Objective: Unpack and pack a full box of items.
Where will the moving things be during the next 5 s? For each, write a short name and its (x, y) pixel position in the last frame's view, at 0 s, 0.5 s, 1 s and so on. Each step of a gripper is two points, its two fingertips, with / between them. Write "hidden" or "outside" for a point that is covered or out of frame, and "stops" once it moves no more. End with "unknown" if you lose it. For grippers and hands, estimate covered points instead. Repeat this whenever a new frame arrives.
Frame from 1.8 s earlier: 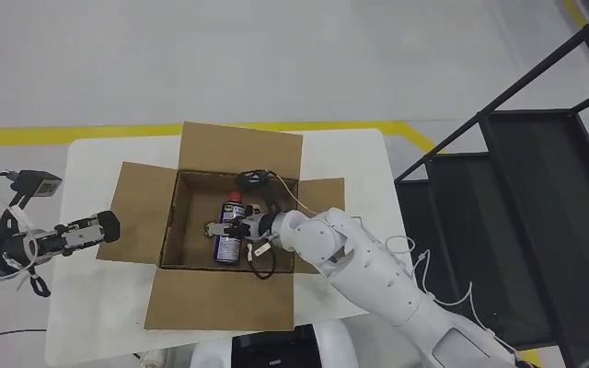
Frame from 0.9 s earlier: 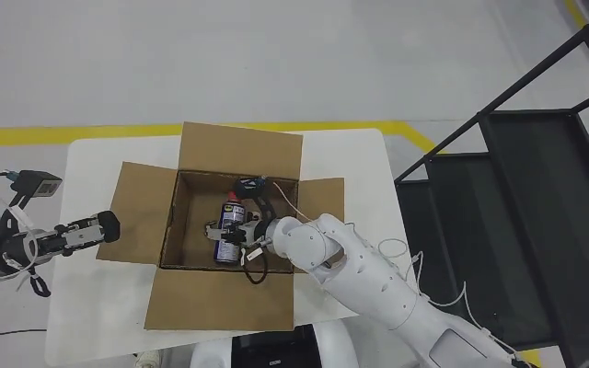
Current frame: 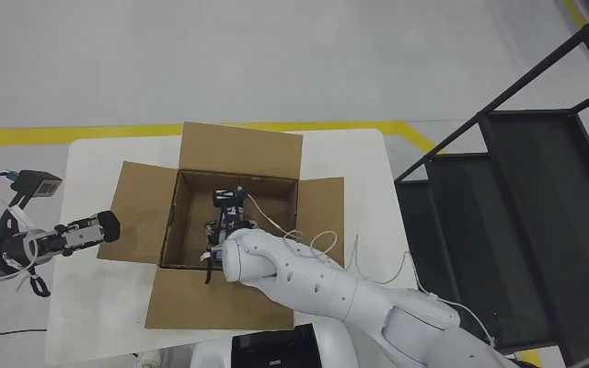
robot's right gripper: (203, 233)/(255, 229) (197, 219)/(251, 217) (202, 225)/(258, 219) (204, 231)/(258, 224) (192, 240)/(246, 226) (200, 230)/(254, 225) (209, 227)/(261, 224) (196, 217)/(251, 214) (194, 213)/(249, 209) (190, 212)/(243, 208) (193, 216)/(245, 214)

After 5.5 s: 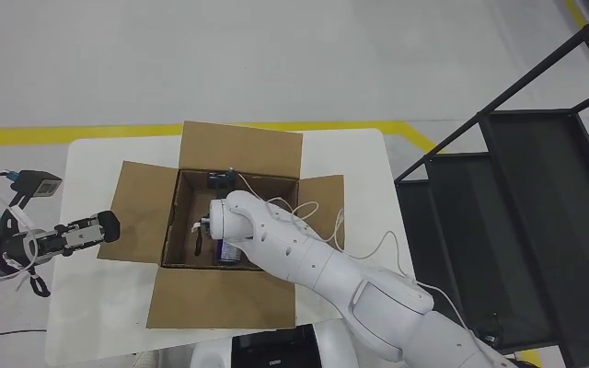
blue WD-40 spray can: (230, 228) (231, 228) (226, 220) (222, 205) (228, 190) (253, 180) (289, 170) (305, 161) (333, 153) (408, 146) (395, 171)
robot's right gripper: (198, 221)/(249, 218) (207, 221)/(249, 219) (211, 213)/(236, 211) (205, 195)/(232, 194) (219, 175)/(246, 175) (245, 165)/(265, 164) (296, 164)/(309, 163) (295, 165)/(308, 164) (347, 131)/(357, 133) (409, 135)/(422, 140) (383, 168)/(404, 171)

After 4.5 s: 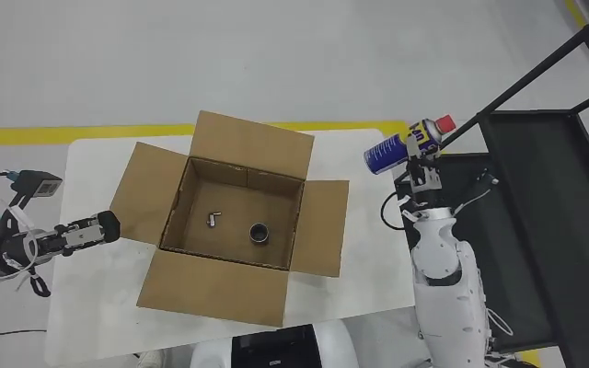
blue WD-40 spray can: (408, 146) (395, 171) (386, 178) (381, 175) (377, 175) (374, 182) stops
robot's right gripper: (409, 135)/(422, 140) (383, 168)/(404, 171) (383, 172)/(405, 176) (371, 166)/(392, 170) (364, 167)/(398, 172) (366, 166)/(412, 169) (365, 157)/(412, 151) (302, 173)/(352, 152) (267, 213)/(313, 189) (238, 225)/(285, 190) (227, 234)/(273, 204)

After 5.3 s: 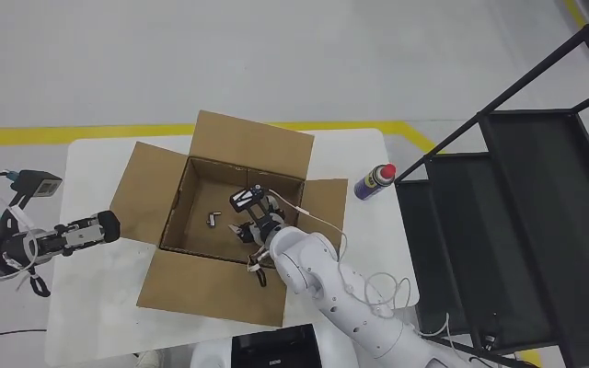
robot's right gripper: (226, 230)/(272, 202) (226, 230)/(272, 202) (233, 235)/(275, 202) (241, 256)/(270, 212) (238, 255)/(267, 211) (238, 255)/(267, 211) (238, 255)/(267, 211) (238, 260)/(267, 217) (242, 254)/(269, 215) (248, 238)/(261, 220) (252, 229)/(269, 208)

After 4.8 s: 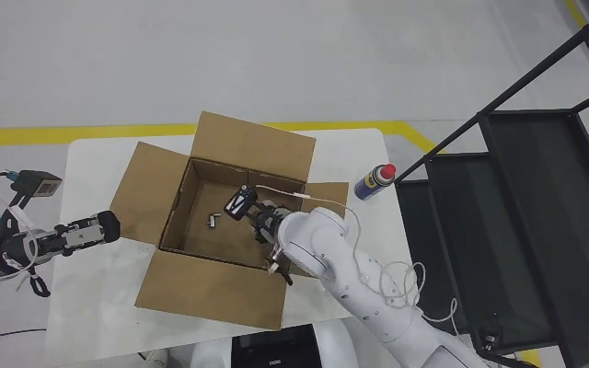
metal pipe coupling: (260, 222) (282, 222) (328, 232) (371, 241) (363, 242) (359, 241) (365, 241) (368, 243) (369, 244) (369, 244) hidden
robot's right gripper: (251, 229)/(267, 209) (276, 235)/(295, 213) (327, 245)/(347, 229) (361, 248)/(381, 235) (344, 242)/(364, 236) (350, 240)/(370, 237) (355, 236)/(375, 235) (351, 240)/(384, 238) (355, 248)/(407, 246) (340, 219)/(401, 208) (254, 237)/(309, 195)

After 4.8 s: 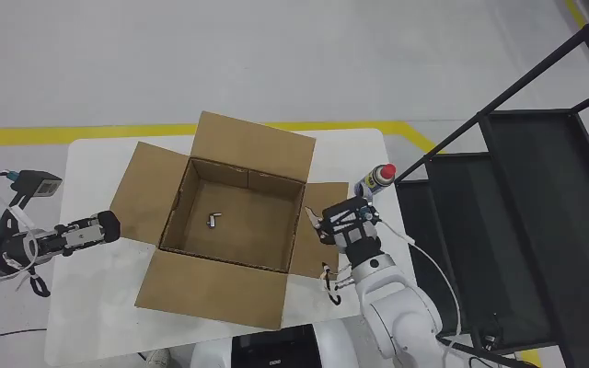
robot's right gripper: (301, 212)/(364, 186) (222, 241)/(269, 194) (210, 236)/(255, 192) (210, 236)/(255, 192) (210, 236)/(256, 192) (210, 236)/(256, 192) (210, 236)/(255, 192) (210, 236)/(255, 192) (208, 239)/(253, 194) (191, 242)/(237, 209) (190, 233)/(239, 205)

